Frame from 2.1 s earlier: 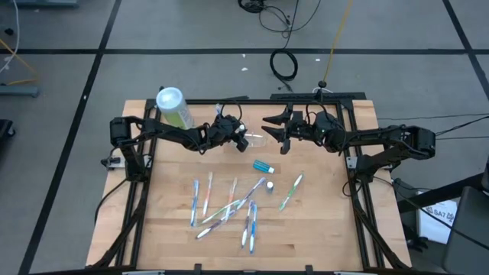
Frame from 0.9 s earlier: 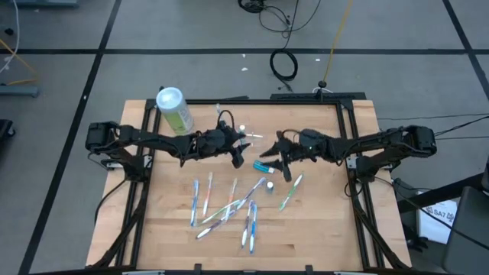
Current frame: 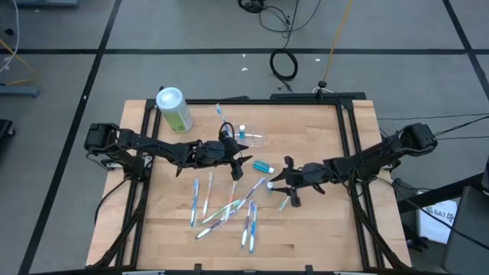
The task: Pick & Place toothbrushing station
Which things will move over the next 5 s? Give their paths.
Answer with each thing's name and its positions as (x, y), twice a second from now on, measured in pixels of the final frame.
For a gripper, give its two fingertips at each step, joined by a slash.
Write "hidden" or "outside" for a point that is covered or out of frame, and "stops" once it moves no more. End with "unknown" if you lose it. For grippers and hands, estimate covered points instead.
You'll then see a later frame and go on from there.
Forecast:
small blue mouthwash bottle: (270, 188) (270, 188) (270, 188) (270, 188) (270, 188) (270, 188) (268, 186) (266, 180) (262, 162) (260, 144) (256, 132)
robot's right gripper: (271, 189)/(270, 181) (272, 189)/(272, 182) (272, 191)/(270, 180) (271, 191)/(270, 180) (268, 192)/(267, 181) (268, 191)/(267, 182) (267, 187)/(267, 182) (265, 181)/(265, 176) (261, 158)/(261, 154) (260, 141)/(261, 136) (253, 128)/(254, 124)

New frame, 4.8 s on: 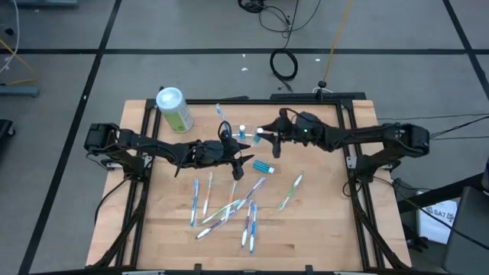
small blue mouthwash bottle: (258, 136) (254, 127) (254, 124) (251, 123) (250, 127) (250, 128) (251, 128) (250, 129) (249, 131) stops
robot's right gripper: (257, 133)/(258, 129) (253, 123)/(254, 120) (254, 120)/(256, 116) (249, 118)/(250, 115) (248, 123)/(249, 120) (248, 123)/(249, 120) (248, 124)/(250, 120) (247, 126)/(248, 123) stops

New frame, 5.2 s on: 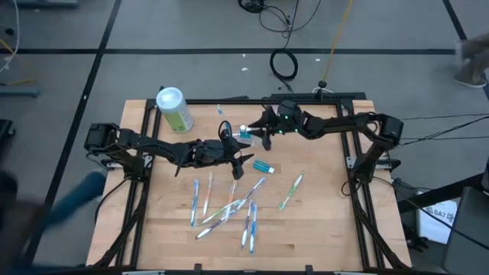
green toothbrush: (291, 192) (291, 192) (291, 192) (291, 192) (292, 192) (291, 193) (289, 192) (284, 183) (278, 167) (272, 152) (265, 136)
robot's right gripper: (248, 132)/(248, 127) (264, 152)/(265, 147) (278, 176)/(277, 171) (292, 193)/(290, 188) (293, 197)/(291, 192) (291, 195)/(290, 190) (290, 193)/(290, 193) (284, 186)/(284, 186) (278, 168)/(278, 167) (270, 151)/(270, 150) (261, 132)/(261, 132)

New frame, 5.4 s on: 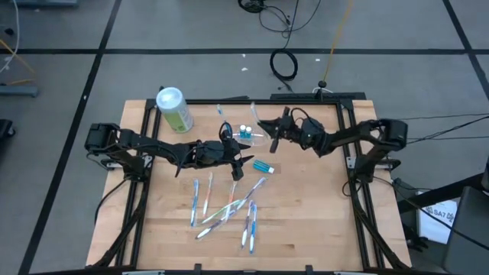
robot's left gripper: (251, 147)/(254, 156) (251, 147)/(254, 156) (251, 147)/(254, 156) (251, 147)/(254, 156) (251, 147)/(254, 156) (251, 147)/(254, 156) (251, 147)/(254, 156) (251, 147)/(254, 156) (251, 147)/(254, 156) (251, 150)/(254, 159) (251, 161)/(253, 170)
robot's right gripper: (258, 123)/(258, 122) (252, 116)/(252, 115) (251, 119)/(251, 118) (251, 120)/(251, 120) (252, 122)/(253, 122) (255, 124)/(255, 123) (255, 124)/(256, 123) (255, 124)/(256, 121) (255, 123)/(257, 118) (261, 146)/(261, 140) (267, 172)/(266, 165)

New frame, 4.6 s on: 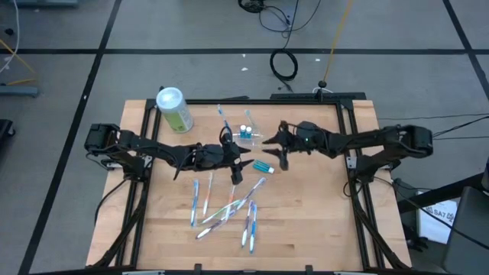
orange toothbrush: (231, 199) (231, 199) (231, 199) (231, 199) (231, 199) (228, 198) (225, 192) (224, 174) hidden (239, 130) (233, 121)
robot's left gripper: (251, 151)/(254, 160) (249, 165)/(251, 174) (244, 183)/(247, 191) (231, 179)/(236, 186) (228, 187)/(234, 193) (229, 187)/(232, 191) (231, 183)/(231, 183) (234, 157)/(234, 157) (234, 138)/(234, 138) (242, 127)/(242, 127) (235, 117)/(235, 117)
robot's right gripper: (262, 151)/(262, 145) (267, 174)/(266, 168) (268, 178)/(266, 172) stops

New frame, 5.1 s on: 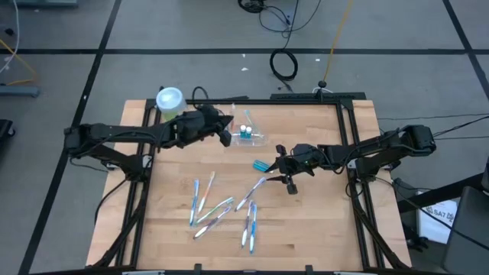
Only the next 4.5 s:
robot's left gripper: (233, 116)/(233, 116) (228, 110)/(228, 110) (234, 112)/(234, 112) (233, 114)/(233, 114) (235, 118)/(235, 118) (236, 119)/(236, 119) (236, 121)/(236, 122) (232, 120)/(238, 124) (228, 120)/(234, 125) (222, 144)/(226, 150)

